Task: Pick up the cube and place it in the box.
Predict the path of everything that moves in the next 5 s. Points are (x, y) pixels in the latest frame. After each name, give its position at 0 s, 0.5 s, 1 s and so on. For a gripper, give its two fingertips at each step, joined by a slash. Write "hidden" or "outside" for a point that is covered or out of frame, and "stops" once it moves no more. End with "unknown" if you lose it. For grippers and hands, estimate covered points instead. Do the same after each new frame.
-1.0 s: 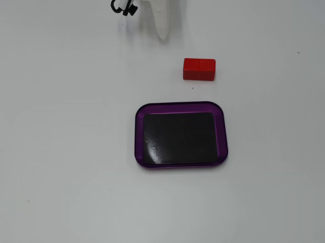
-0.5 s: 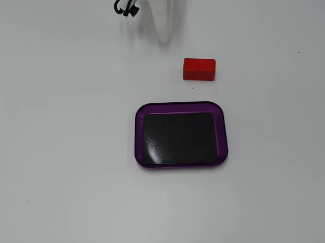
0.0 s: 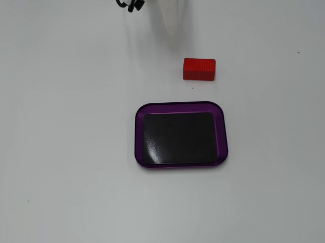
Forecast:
red rectangular block: (199, 69) (199, 69) (199, 69) (196, 68) (181, 59) (166, 50) (160, 59) (171, 94) (180, 128) (185, 147) (185, 147)
white robot gripper: (172, 34)/(172, 33) (180, 53)/(181, 44) (188, 71)/(190, 55) (192, 83)/(195, 62) (179, 71)/(181, 54) (166, 60)/(166, 45) (162, 68)/(162, 54) (174, 104)/(172, 89) (181, 125)/(179, 108) (178, 85)/(177, 70) (169, 31)/(169, 22)

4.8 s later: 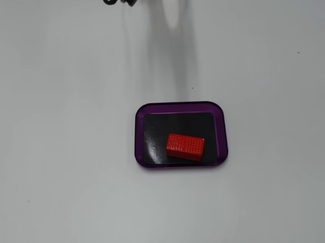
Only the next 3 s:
white robot gripper: (173, 28)/(172, 18) (164, 36)/(164, 29) (155, 44)/(156, 40) (157, 39)/(157, 37) stops

